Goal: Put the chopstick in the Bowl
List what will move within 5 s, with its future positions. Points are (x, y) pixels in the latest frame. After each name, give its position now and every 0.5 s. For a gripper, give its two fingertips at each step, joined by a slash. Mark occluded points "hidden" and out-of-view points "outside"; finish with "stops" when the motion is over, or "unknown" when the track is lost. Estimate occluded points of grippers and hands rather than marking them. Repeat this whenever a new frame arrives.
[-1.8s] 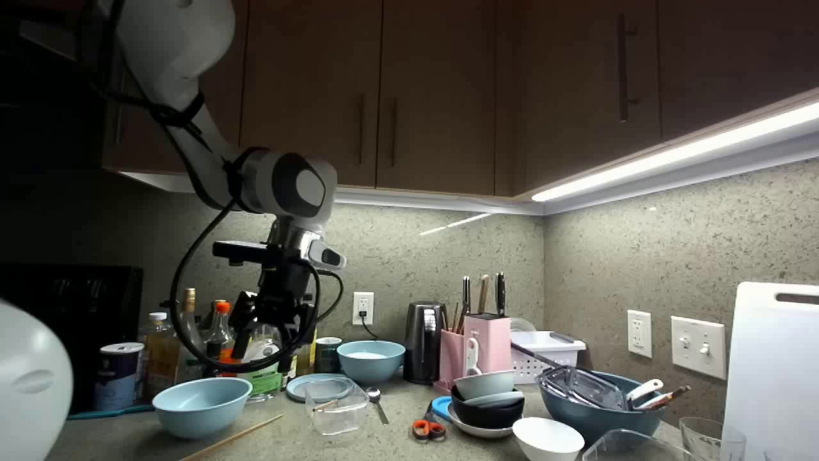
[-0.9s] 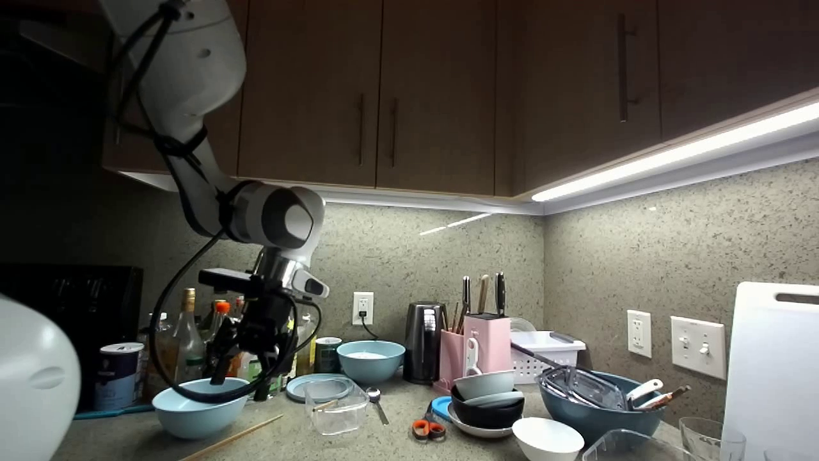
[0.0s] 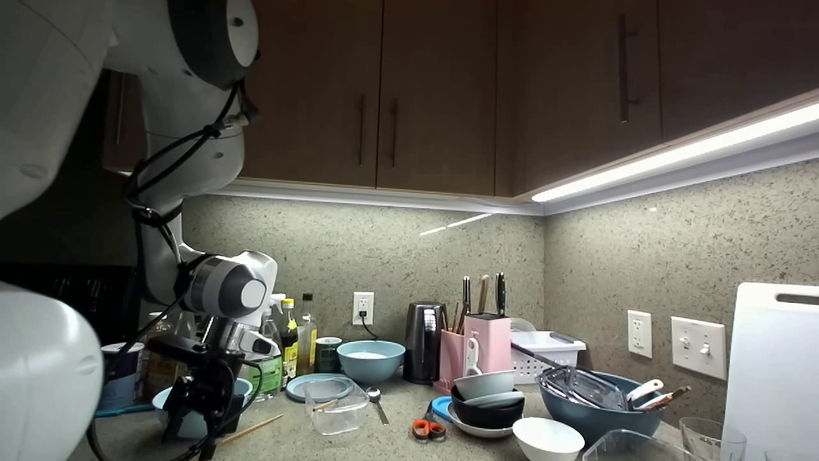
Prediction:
wooden chopstick: (229, 438) (229, 438) (229, 438) (229, 438) (220, 439) (208, 439) (207, 435) (206, 432) (215, 422) (253, 397) (286, 376)
gripper: outside/(169, 445) outside/(137, 451) outside/(138, 459) outside outside outside (131, 459)/(129, 457) (135, 432)/(134, 430) (151, 424)/(149, 423) (232, 375)/(231, 373) (261, 350)/(260, 348)

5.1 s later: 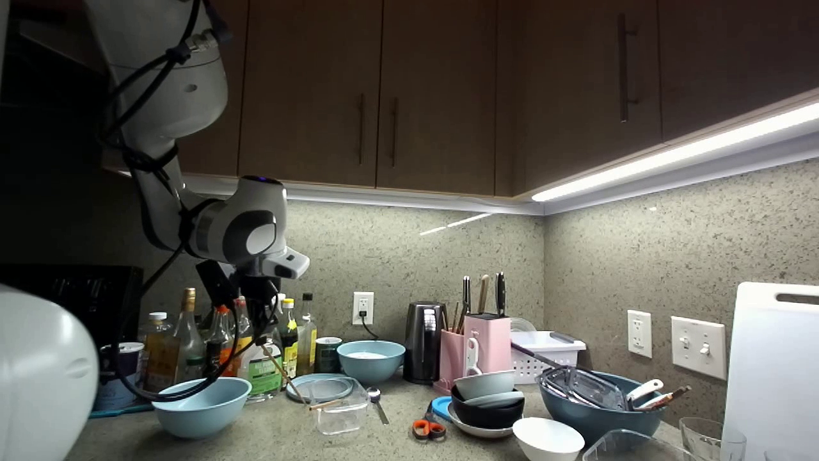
wooden chopstick: (287, 378) (244, 379) (280, 417) (280, 417) (280, 417) (280, 417) (280, 417) (280, 417) (280, 417) (281, 414) (265, 409)
gripper: (260, 344)/(258, 343) (236, 313)/(235, 311) (226, 298)/(224, 295) (228, 308)/(220, 299) (265, 350)/(258, 323) (287, 367)/(280, 336) (290, 407)/(289, 374) (292, 427)/(291, 394) (288, 430)/(287, 406) (292, 419)/(292, 411) (294, 414)/(294, 412)

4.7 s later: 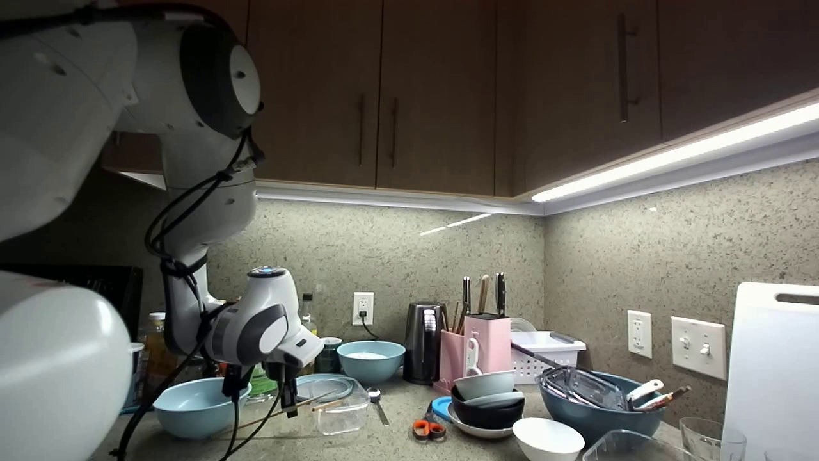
wooden chopstick: (282, 411) (251, 408) (228, 396) (217, 372) (213, 356) (217, 349) (200, 361) (167, 418) (163, 423) (180, 391) (215, 363)
light blue bowl: (202, 407) (202, 407) (202, 407) (202, 407) (202, 407) (202, 407) (199, 406) (179, 397) (165, 399) (154, 392) (150, 400)
gripper: (292, 415)/(292, 413) (288, 416)/(288, 414) (259, 392)/(258, 390) (238, 383)/(237, 381) (247, 358)/(247, 356) (235, 361)/(236, 359) (213, 375)/(215, 372) (169, 432)/(170, 430) (166, 438)/(166, 435) (191, 396)/(191, 394) (232, 365)/(231, 363)

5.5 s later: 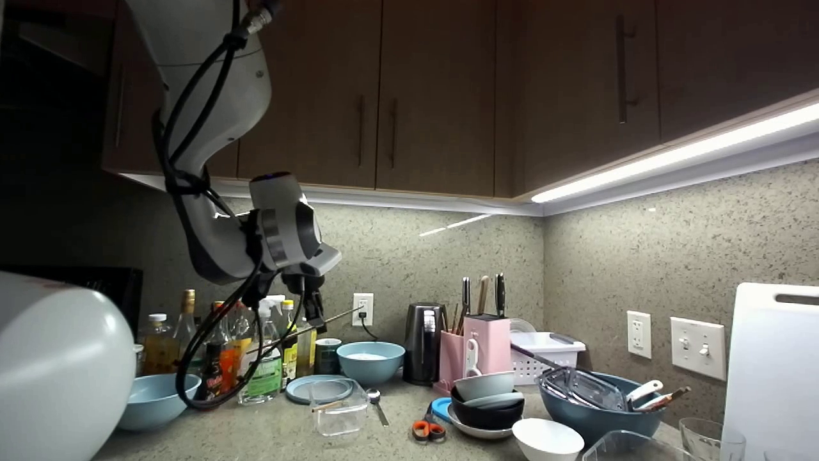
wooden chopstick: (303, 332) (297, 334) (290, 337) (306, 343) (316, 349) (310, 356) (294, 362) (287, 368) (312, 373) (334, 380) (335, 388)
gripper: (321, 331)/(321, 329) (319, 335)/(318, 333) (307, 339)/(306, 337) (333, 340)/(332, 338) (328, 356)/(327, 355) (334, 364)/(332, 363) (304, 379)/(302, 378) (298, 389)/(296, 388) (320, 390)/(318, 389) (345, 385)/(342, 385) (346, 399)/(344, 398)

